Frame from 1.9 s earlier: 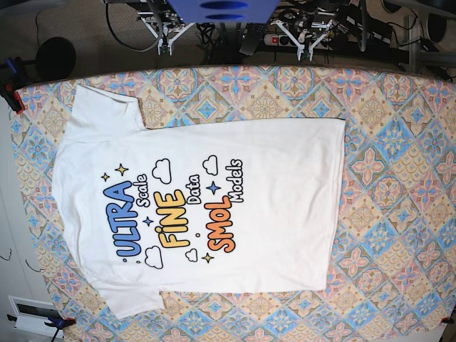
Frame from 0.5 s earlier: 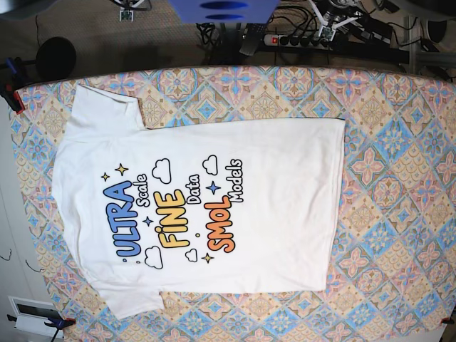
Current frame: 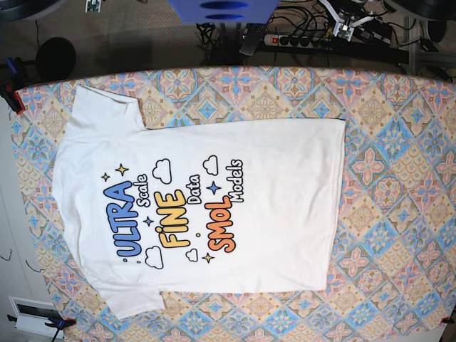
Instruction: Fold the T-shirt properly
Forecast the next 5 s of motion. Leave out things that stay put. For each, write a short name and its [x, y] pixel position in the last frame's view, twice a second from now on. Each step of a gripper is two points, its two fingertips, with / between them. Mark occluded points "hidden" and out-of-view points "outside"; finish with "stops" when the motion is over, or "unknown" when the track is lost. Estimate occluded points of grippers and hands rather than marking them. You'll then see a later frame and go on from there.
robot's left gripper: [332, 23]/[331, 22] [331, 43]/[330, 43] [334, 79]/[333, 79] [335, 103]/[325, 100] [337, 111]/[318, 107] [344, 115]/[330, 119] [333, 113]/[323, 121] [322, 119]/[313, 128] [334, 111]/[326, 121] [329, 124]/[328, 126] [325, 119]/[324, 120]
robot's right gripper: outside [91, 48]/[90, 48] [108, 59]/[108, 59] [118, 78]/[107, 78] [121, 83]/[104, 83] [121, 84]/[103, 83] [120, 83]/[102, 83] [120, 83]/[102, 83] [120, 83]/[102, 83] [116, 83]/[98, 83] [80, 110]/[67, 103]

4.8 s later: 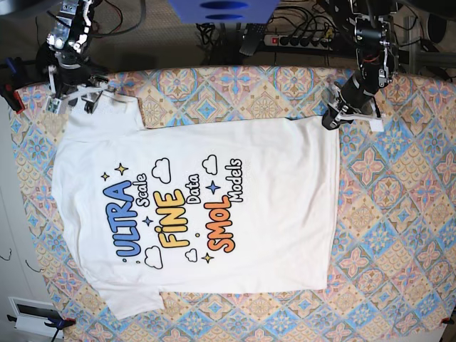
white printed T-shirt: [192, 205] [192, 205] [192, 204] [192, 204] [192, 204] [192, 187] [191, 171] [189, 171] [189, 183] [190, 191] [191, 193]
robot's left gripper: [325, 121]/[324, 122] [325, 119]/[324, 119] [324, 117]/[324, 118] [324, 117]/[324, 118] [325, 117]/[324, 118] [335, 101]/[335, 101] [335, 82]/[334, 82] [334, 96]/[333, 97] [333, 130]/[332, 130] [333, 152]/[333, 152] [334, 155]/[333, 155]
robot's right gripper: [96, 101]/[81, 95] [81, 101]/[70, 94] [88, 94]/[77, 87] [93, 97]/[82, 91] [102, 94]/[101, 93] [92, 83]/[91, 83] [76, 51]/[75, 50] [68, 74]/[67, 74] [67, 121]/[66, 120] [73, 153]/[72, 153] [86, 163]/[85, 162]

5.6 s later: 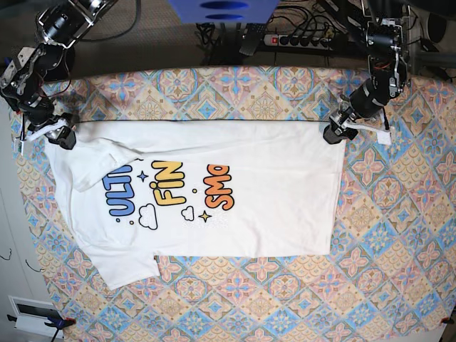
white printed T-shirt: [191, 193] [191, 193] [191, 193] [191, 193] [191, 193] [191, 192] [191, 190] [192, 167] [194, 156] [196, 147] [195, 147]
robot's left gripper: [337, 130]/[325, 141] [329, 117]/[322, 125] [328, 126]/[321, 134] [318, 132]/[317, 133] [318, 131]/[317, 132] [318, 128]/[317, 129] [317, 124]/[317, 124] [324, 104]/[324, 105] [330, 85]/[330, 85] [333, 77]/[326, 84] [354, 88]/[347, 95]
robot's right gripper: [78, 139]/[68, 135] [80, 125]/[69, 121] [79, 124]/[69, 120] [83, 116]/[74, 111] [78, 126]/[70, 119] [75, 134]/[69, 126] [71, 127]/[70, 126] [63, 107]/[62, 106] [65, 88]/[64, 88] [70, 86]/[64, 82] [49, 85]/[43, 81]

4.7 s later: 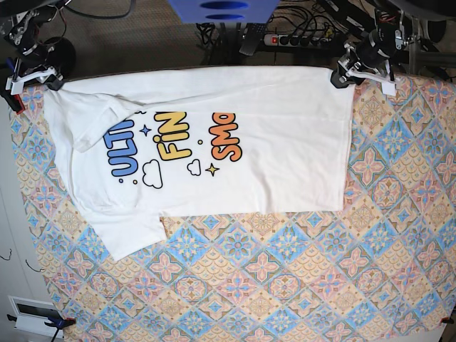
robot's left gripper: [340, 78]/[332, 84] [357, 105]/[349, 111] [367, 147]/[358, 154] [363, 176]/[355, 183] [348, 190]/[338, 196] [335, 189]/[325, 196] [348, 189]/[338, 195] [337, 186]/[327, 193] [322, 184]/[321, 184] [330, 178]/[329, 179] [332, 172]/[331, 173]
robot's right gripper: [64, 82]/[59, 77] [37, 95]/[31, 90] [55, 148]/[47, 147] [69, 172]/[60, 171] [78, 184]/[69, 183] [77, 184]/[69, 183] [77, 185]/[68, 184] [77, 185]/[68, 184] [78, 199]/[69, 198] [94, 206]/[85, 205] [88, 207]/[71, 205]

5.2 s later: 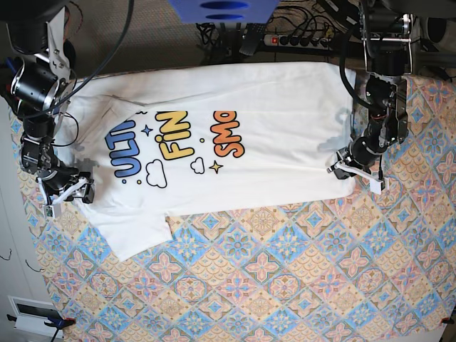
white printed T-shirt: [198, 144] [204, 143] [209, 142] stops
robot's left gripper: [336, 173]/[335, 174] [347, 170]/[347, 170] [350, 169]/[349, 169] [349, 170]/[348, 170] [349, 169]/[348, 169] [346, 169]/[346, 169] [345, 169]/[345, 169] [345, 169]/[345, 169] [345, 169]/[345, 169] [345, 169]/[345, 170] [344, 176]/[343, 176]
robot's right gripper: [91, 193]/[75, 192] [94, 193]/[78, 191] [115, 188]/[98, 190] [111, 188]/[102, 189] [111, 201]/[100, 202] [107, 221]/[106, 221] [107, 211]/[97, 213] [106, 205]/[90, 207] [101, 200]/[98, 200] [104, 209]/[103, 209] [92, 184]/[91, 184]

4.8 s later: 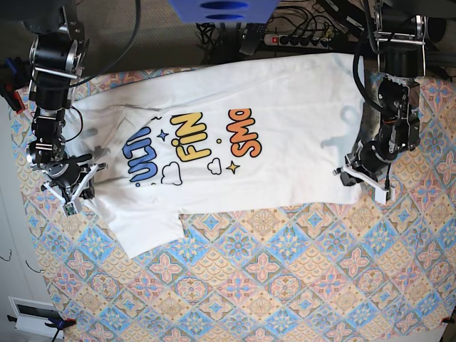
white printed T-shirt: [211, 143] [210, 138] [211, 133] [212, 131] [214, 131] [214, 131] [214, 131] [214, 131] [214, 130] [214, 125] [213, 114]
robot's left gripper: [344, 178]/[343, 178] [344, 174]/[344, 174] [345, 156]/[344, 156] [355, 146]/[354, 146] [352, 146]/[351, 146] [349, 146]/[348, 146] [349, 146]/[348, 146] [349, 146]/[348, 146] [349, 146]/[348, 146] [354, 147]/[353, 147] [351, 127]/[350, 127]
robot's right gripper: [92, 187]/[91, 188] [81, 176]/[80, 176] [74, 156]/[73, 156] [62, 147]/[61, 147] [81, 179]/[68, 186] [95, 193]/[84, 203] [104, 194]/[93, 204] [100, 187]/[92, 194] [95, 196]/[95, 197] [76, 185]/[75, 185] [69, 166]/[68, 166]

